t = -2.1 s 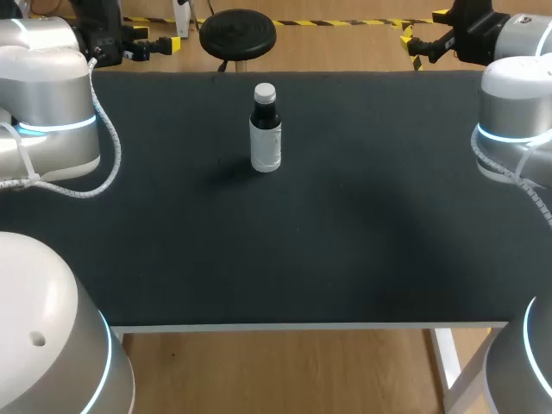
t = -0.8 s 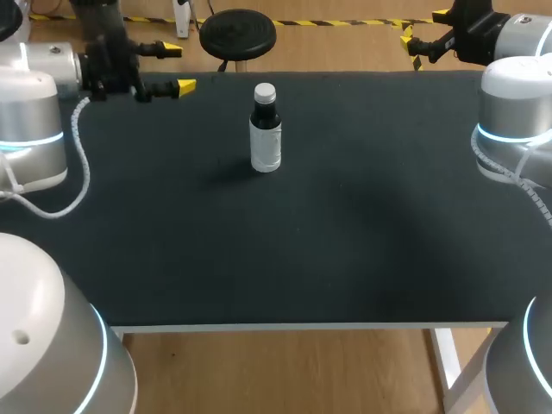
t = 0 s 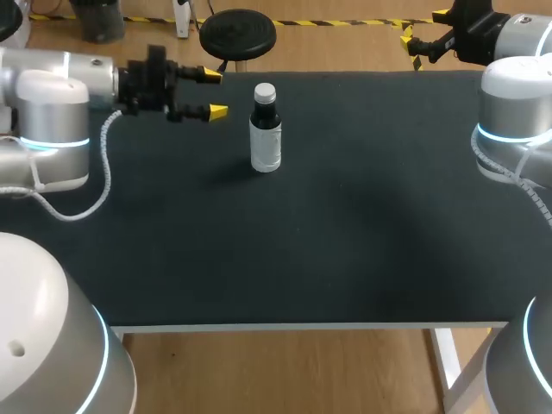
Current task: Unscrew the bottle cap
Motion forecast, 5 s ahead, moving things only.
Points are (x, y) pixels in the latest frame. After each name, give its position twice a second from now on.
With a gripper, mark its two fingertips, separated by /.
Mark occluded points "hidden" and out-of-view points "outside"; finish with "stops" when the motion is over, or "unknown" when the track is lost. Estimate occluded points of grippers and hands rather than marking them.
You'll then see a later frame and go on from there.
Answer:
robot's left gripper: (220, 79)/(225, 107) (235, 85)/(238, 113) (252, 89)/(254, 117) (262, 91)/(263, 117) (268, 94)/(268, 121) (269, 96)/(269, 119) (268, 101)/(268, 113) stops
robot's right gripper: (401, 39)/(430, 16) (401, 39)/(430, 16) (401, 39)/(430, 16) (401, 39)/(430, 16) (401, 39)/(430, 16) (401, 39)/(430, 16) (401, 39)/(430, 16) (401, 39)/(430, 16) (384, 39)/(408, 12) (349, 46)/(361, 20) (331, 65)/(331, 39)

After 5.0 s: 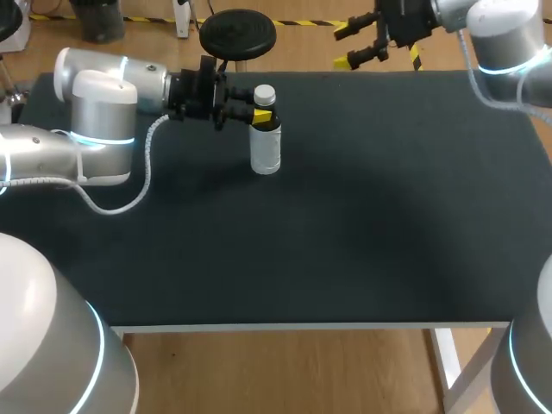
robot's right gripper: (331, 65)/(331, 39) (302, 87)/(302, 62) (279, 100)/(279, 74) (265, 104)/(264, 79) (260, 107)/(259, 82) (261, 102)/(259, 90) (265, 104)/(259, 92) (266, 104)/(255, 93) (272, 108)/(251, 93) (279, 96)/(255, 78) (271, 107)/(257, 87)

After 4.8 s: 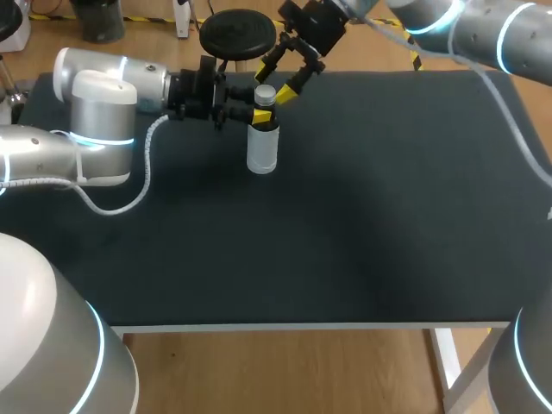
robot's right gripper: (274, 103)/(257, 85) (267, 112)/(257, 88) (257, 115)/(256, 85) (258, 114)/(257, 86) (259, 108)/(258, 91) (259, 105)/(256, 93) (262, 106)/(254, 92) (265, 104)/(253, 93) (270, 106)/(254, 96) (271, 107)/(255, 98) (276, 108)/(258, 102)

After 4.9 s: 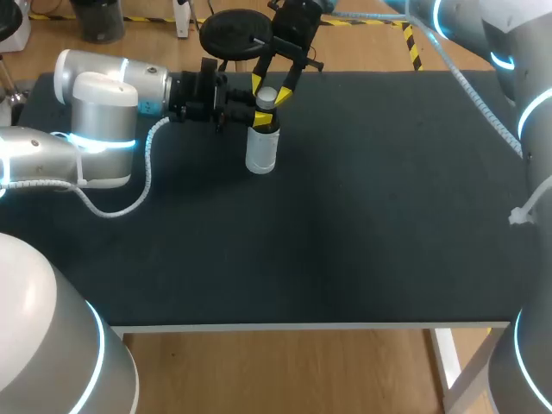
robot's right gripper: (274, 108)/(257, 101) (277, 109)/(259, 103) (284, 104)/(246, 90) (286, 88)/(255, 75) (283, 101)/(262, 89) (282, 101)/(272, 90) (275, 107)/(274, 88) (268, 104)/(277, 73) (261, 105)/(275, 72) (263, 106)/(271, 75) (259, 108)/(265, 79)

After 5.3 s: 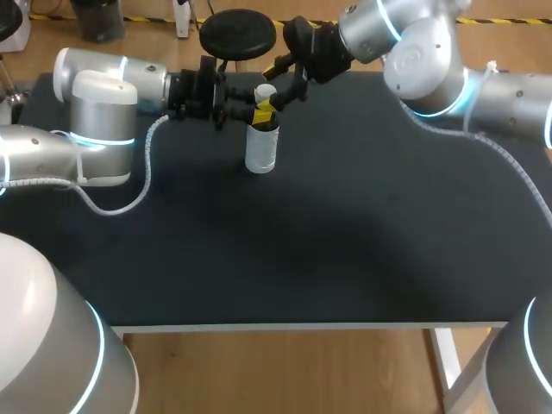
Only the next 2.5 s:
white bottle cap: (266, 94) (266, 94) (265, 95) (264, 94) (284, 79) (304, 66)
robot's right gripper: (258, 109)/(262, 81) (259, 109)/(259, 85) (259, 104)/(259, 92) (261, 106)/(255, 92) (271, 86)/(262, 73) (320, 79)/(315, 68)

